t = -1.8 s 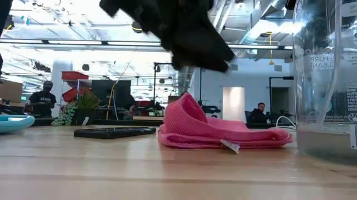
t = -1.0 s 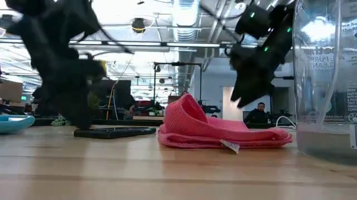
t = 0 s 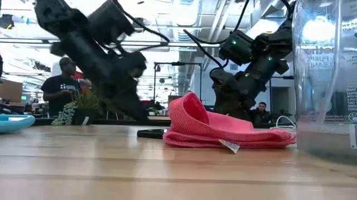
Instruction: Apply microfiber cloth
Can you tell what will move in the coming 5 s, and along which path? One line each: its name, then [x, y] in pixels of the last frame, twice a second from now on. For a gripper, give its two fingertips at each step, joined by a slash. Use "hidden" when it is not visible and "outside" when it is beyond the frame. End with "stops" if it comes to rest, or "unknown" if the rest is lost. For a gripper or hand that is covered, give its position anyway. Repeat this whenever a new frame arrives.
black smartphone: [170, 133] [183, 132] [194, 126] [199, 102] [205, 78] [211, 59] [217, 62] [213, 66] [211, 68] [209, 67] [209, 66]
left gripper: [142, 121]/[147, 117] [156, 130]/[159, 126] [169, 132]/[170, 128] [180, 106]/[180, 109] [192, 81]/[189, 89] [206, 61]/[201, 72] [219, 65]/[217, 68] [215, 71]/[213, 72] [212, 74]/[210, 74] stops
right gripper: [223, 130]/[213, 126] [211, 129]/[201, 122] [201, 123]/[193, 115] [204, 98]/[201, 92] [207, 73]/[209, 68] [211, 54]/[216, 49] [219, 52]/[222, 48] [232, 40]/[232, 38] [240, 33]/[238, 31] outside outside

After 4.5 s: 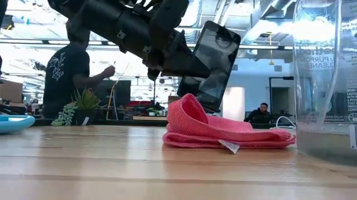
pink microfiber cloth: [220, 127] [220, 127] [219, 127] [215, 126] [211, 126] stops
black smartphone: [209, 67] [209, 66] [208, 66] [208, 66] [208, 67] [196, 63] stops
clear spray bottle: [343, 58] [339, 58] [336, 57] [333, 53] [330, 49] [320, 60] [305, 62] [304, 62] [298, 62] [295, 61] [295, 61]
left gripper: [210, 74]/[208, 74] [210, 74]/[208, 74] [210, 74]/[208, 74] [211, 73]/[208, 74] [212, 73]/[209, 73] [198, 75]/[197, 74] stops

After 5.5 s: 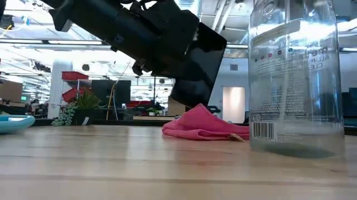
black smartphone: [199, 67] [199, 67] [200, 62] [201, 37] [201, 12] [202, 13] [202, 14] [203, 13] [203, 11] [200, 22] [194, 65]
clear spray bottle: [295, 61] [289, 61] [287, 61] [287, 61] [287, 61] [285, 61] [280, 61] [278, 61] [275, 61] [275, 63] [298, 66]
left gripper: [202, 77]/[201, 77] [203, 77]/[201, 77] [204, 73]/[202, 72] [206, 47]/[203, 47] [204, 23]/[202, 24] [205, 24]/[203, 24] [205, 25]/[203, 26] [206, 23]/[203, 24] [206, 22]/[203, 23] [203, 33]/[201, 33] [199, 75]/[197, 75]
right gripper: outside outside outside outside outside outside [245, 0]/[238, 3] [247, 0]/[236, 3] [249, 0]/[234, 4] [256, 1]/[241, 10] [277, 6]/[261, 26]

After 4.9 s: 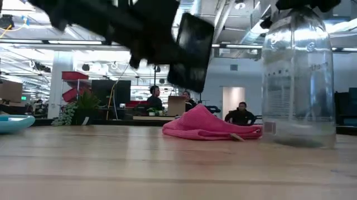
pink microfiber cloth: [209, 126] [210, 126] [210, 126] [210, 126] [212, 126] [193, 126] [179, 126] stops
black smartphone: [191, 53] [199, 92] [197, 95] [196, 95] [198, 95] [181, 91] [167, 88] [166, 88] [165, 86] stops
clear spray bottle: [298, 66] [306, 67] [319, 70] [324, 75] [328, 77] [328, 77] [320, 77] [318, 78] [324, 79] stops
left gripper: [196, 62]/[194, 63] [202, 104]/[200, 103] [199, 108]/[197, 107] [198, 109]/[196, 107] [200, 109]/[198, 107] [181, 108]/[179, 106] [166, 108]/[164, 105] [165, 108]/[163, 105] [164, 107]/[163, 104] [164, 106]/[162, 103] [156, 104]/[159, 100]
right gripper: [277, 6]/[261, 26] [282, 10]/[267, 28] [291, 11]/[277, 26] [292, 4]/[280, 15] outside [212, 60]/[214, 56] [204, 79]/[204, 74] [192, 82]/[192, 77] [181, 65]/[184, 62] [180, 56]/[184, 54] [182, 54]/[185, 53]

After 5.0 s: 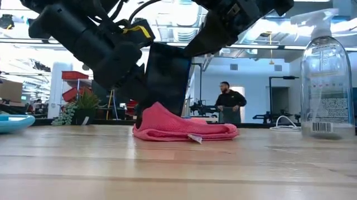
black smartphone: [165, 84] [162, 81] [146, 87] [148, 86] [150, 85] [152, 83] [157, 80] [163, 80] [166, 77] [174, 77] [183, 82]
left gripper: [156, 104]/[159, 100] [160, 99]/[160, 95] [152, 98]/[144, 103] [156, 95]/[151, 96] [156, 94]/[153, 94] [157, 92]/[154, 91] [160, 91]/[157, 90] [155, 90]/[153, 88] [159, 83]/[157, 82] [170, 71]/[167, 73] [166, 77]/[163, 79]
right gripper: [182, 54]/[185, 53] [184, 51]/[187, 51] [186, 48]/[188, 51] [183, 44]/[186, 47] [176, 47]/[181, 49] [170, 51]/[176, 51] [171, 52]/[177, 51] [182, 57]/[186, 55] [187, 56]/[191, 54] [193, 56]/[196, 53] [199, 59]/[202, 57]

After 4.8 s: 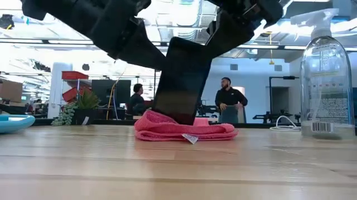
black smartphone: [182, 81] [186, 83] [188, 82] [185, 73] [185, 81] [184, 87] [184, 84] [185, 74] [183, 71] [160, 68] [112, 66]
left gripper: [173, 67]/[170, 71] [156, 91]/[153, 91] [143, 108]/[140, 105] [142, 105]/[140, 102] [142, 92]/[140, 94] [151, 89]/[148, 92] [169, 99]/[166, 101] [177, 104]/[173, 108] [175, 97]/[171, 99] [151, 91]/[148, 93] [104, 81]/[101, 82]
right gripper: [198, 59]/[201, 57] [202, 60]/[204, 58] [203, 57]/[206, 55] [200, 46]/[203, 44] [197, 57]/[200, 55] [195, 64]/[198, 61] [193, 60]/[197, 57] [192, 44]/[197, 43] [198, 44]/[198, 37] [191, 66]/[186, 55] [169, 116]/[166, 113]

